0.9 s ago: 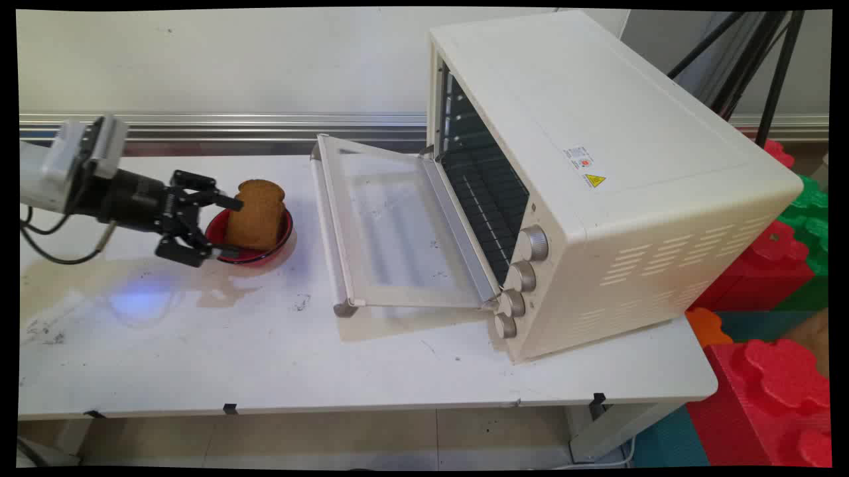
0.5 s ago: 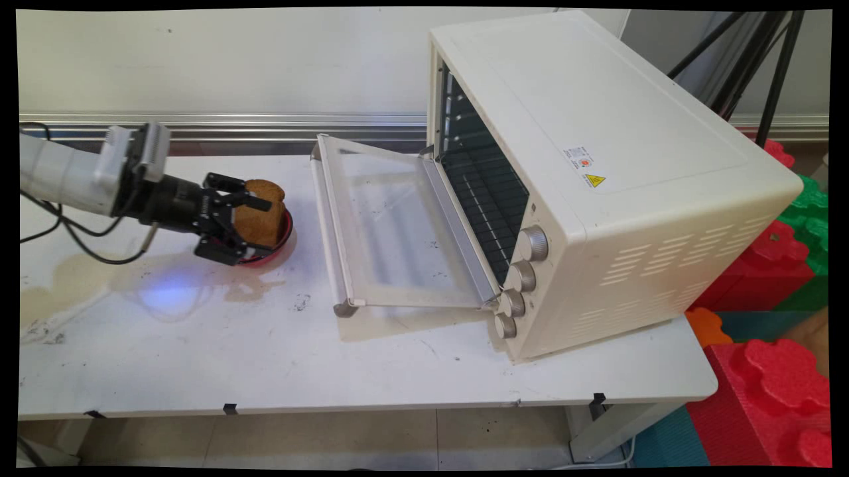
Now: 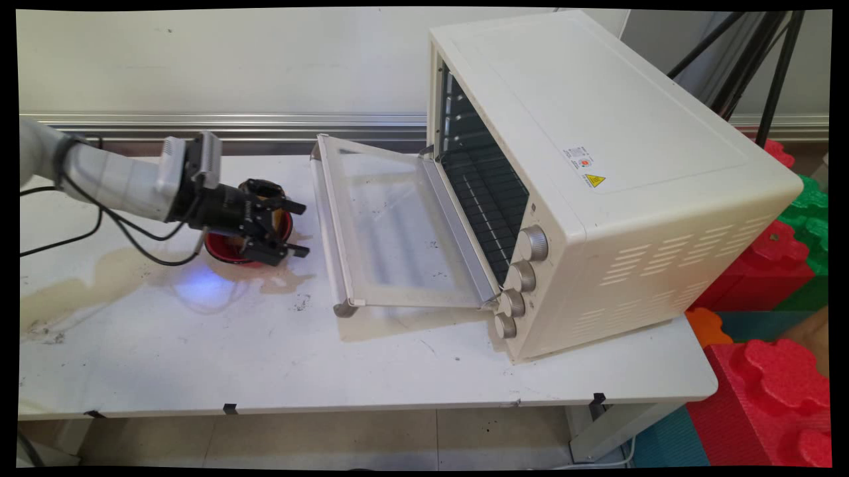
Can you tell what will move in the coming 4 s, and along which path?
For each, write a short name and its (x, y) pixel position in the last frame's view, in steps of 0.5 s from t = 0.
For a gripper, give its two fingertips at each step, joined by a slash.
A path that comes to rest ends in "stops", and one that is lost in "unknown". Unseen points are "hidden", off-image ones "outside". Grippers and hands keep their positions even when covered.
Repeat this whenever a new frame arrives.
white oven door with glass window: (391, 221) (391, 221) (391, 221) (391, 221) (395, 217) (403, 206) (412, 198) (422, 191) (427, 187)
black robot gripper: (305, 209)/(309, 252) (320, 216)/(324, 253) (329, 224)/(332, 246) (339, 233)/(339, 240) (347, 226)/(347, 233) (363, 212)/(363, 220) (383, 202)/(383, 210) (404, 193)/(404, 200) (417, 188)/(417, 195)

